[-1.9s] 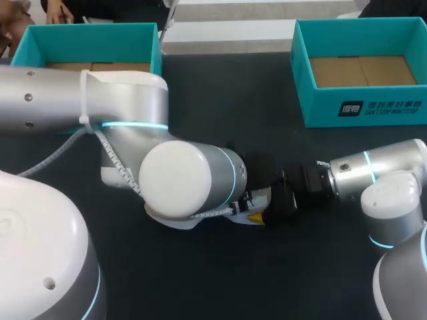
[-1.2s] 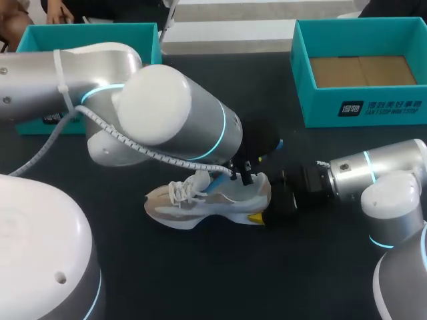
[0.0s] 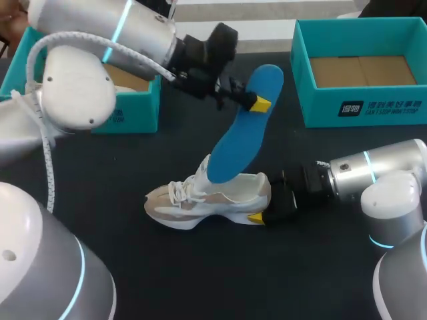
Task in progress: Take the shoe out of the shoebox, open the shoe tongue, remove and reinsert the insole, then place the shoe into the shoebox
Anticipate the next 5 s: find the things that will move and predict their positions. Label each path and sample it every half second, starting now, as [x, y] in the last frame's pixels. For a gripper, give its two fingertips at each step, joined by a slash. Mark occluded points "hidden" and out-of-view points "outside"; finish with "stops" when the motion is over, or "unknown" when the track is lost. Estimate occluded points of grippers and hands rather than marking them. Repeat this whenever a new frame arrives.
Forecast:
blue and black insole: [245, 127] [229, 125] [234, 119] [252, 101] [260, 94] [268, 88] [271, 106] [269, 132] [266, 142] stops
robot's left gripper: [267, 107]/[267, 108] [248, 103]/[248, 104] [250, 102]/[249, 103] [272, 63]/[272, 64] [289, 44]/[289, 44] [290, 45]/[290, 45] [296, 54]/[297, 53] [286, 82]/[286, 81] [286, 91]/[287, 89] [287, 94]/[287, 93] [287, 94]/[287, 93]

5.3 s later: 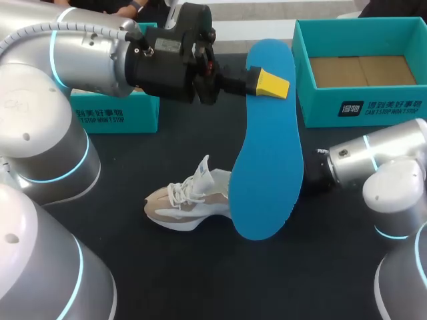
white and beige sneaker: [209, 199] [209, 199] [209, 199] [209, 199] [209, 199] [209, 199] [209, 199] [209, 199] [209, 199] [207, 199] [206, 179]
robot's right gripper: [250, 215]/[248, 186] [259, 207]/[258, 180] [258, 204]/[259, 175] [258, 203]/[258, 173] [259, 197]/[259, 168] [259, 198]/[259, 170] [254, 195]/[256, 166] [240, 192]/[242, 165] [235, 195]/[237, 180] [236, 190]/[236, 189] [238, 180]/[239, 179]

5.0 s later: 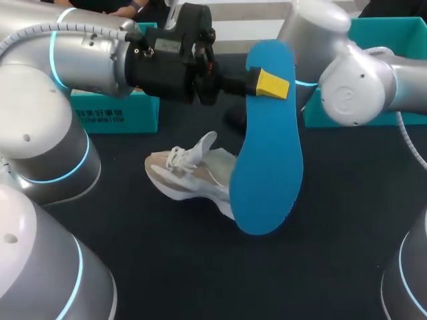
white and beige sneaker: [206, 179] [211, 172] [216, 165] [224, 166] [231, 169] [230, 173] [225, 182] [223, 190] stops
robot's right gripper: [238, 180]/[239, 179] [246, 173]/[247, 172] [246, 173]/[247, 173] [247, 188]/[248, 188] [248, 190]/[250, 190] [247, 193]/[249, 194] [243, 202]/[245, 203] [243, 207]/[244, 207] [240, 206]/[241, 206] [239, 210]/[241, 211] [219, 192]/[245, 199]

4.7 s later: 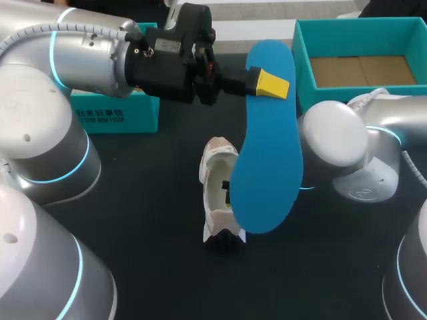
blue and black insole: [268, 142] [268, 142] [268, 142] [268, 142] [268, 142] [268, 142] [268, 142] [268, 142] [266, 140] [256, 127] [231, 112]
robot's left gripper: [287, 95]/[287, 93] [287, 95]/[287, 93] [287, 95]/[287, 93] [287, 95]/[287, 93] [287, 95]/[287, 93] [287, 95]/[287, 93] [287, 95]/[287, 93] [287, 95]/[287, 93] [287, 95]/[287, 93] [273, 96]/[273, 96] [242, 99]/[242, 100]
robot's right gripper: [230, 207]/[242, 209] [220, 183]/[251, 194] [231, 176]/[257, 190] [237, 172]/[257, 189] [254, 157]/[262, 176] [277, 125]/[283, 152] [280, 119]/[288, 147] [280, 118]/[286, 146] [276, 115]/[280, 144] stops

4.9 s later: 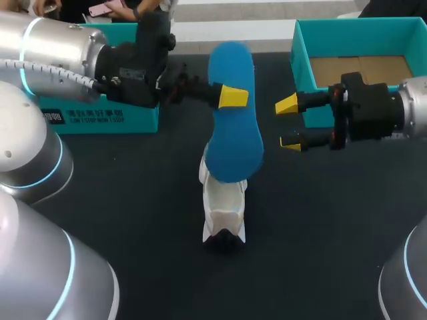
blue and black insole: [234, 114] [220, 103] [219, 105] [216, 115] [213, 116] [213, 127] [226, 142] [243, 148] [254, 146] [258, 142] [260, 146]
robot's left gripper: [247, 99]/[247, 100] [232, 99]/[232, 102] [233, 106]/[233, 109] [226, 122]/[226, 124] [222, 135]/[222, 137] [220, 146]/[220, 148] [236, 165]/[236, 167] [254, 167]/[254, 168] [265, 170]/[265, 171] [253, 163]/[252, 175] [220, 150]/[213, 173]
robot's right gripper: [275, 114]/[280, 143] [275, 114]/[280, 143] [275, 114]/[280, 143] [275, 114]/[280, 143] [275, 114]/[280, 143] [276, 113]/[279, 142] [266, 115]/[268, 144] [252, 123]/[253, 138] [250, 129]/[250, 131] [254, 130]/[254, 131] [256, 134]/[256, 135]

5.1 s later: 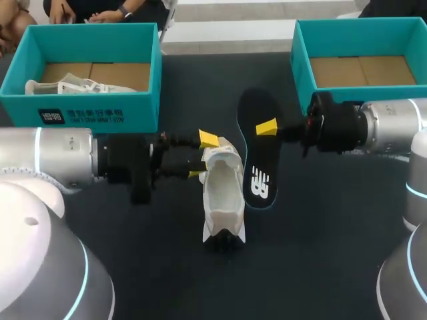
blue and black insole: [260, 147] [256, 150] [254, 151] [253, 150] [252, 148] [251, 146] [250, 144] [251, 143] [252, 142] stops
robot's left gripper: [217, 144]/[207, 168] [220, 134]/[198, 156] [225, 130]/[198, 154] [224, 118]/[186, 134] [234, 115]/[190, 128] [261, 106]/[216, 118] [271, 106]/[226, 114] [275, 103]/[229, 109] [273, 104]/[227, 110] [276, 99]/[230, 109] [250, 103]/[207, 120]
robot's right gripper: [256, 135]/[256, 136] [252, 142]/[252, 143] [251, 138]/[251, 140] [249, 139]/[248, 140] [248, 135]/[248, 136] [245, 136]/[245, 137] [245, 134]/[245, 135] [246, 133]/[246, 134] stops

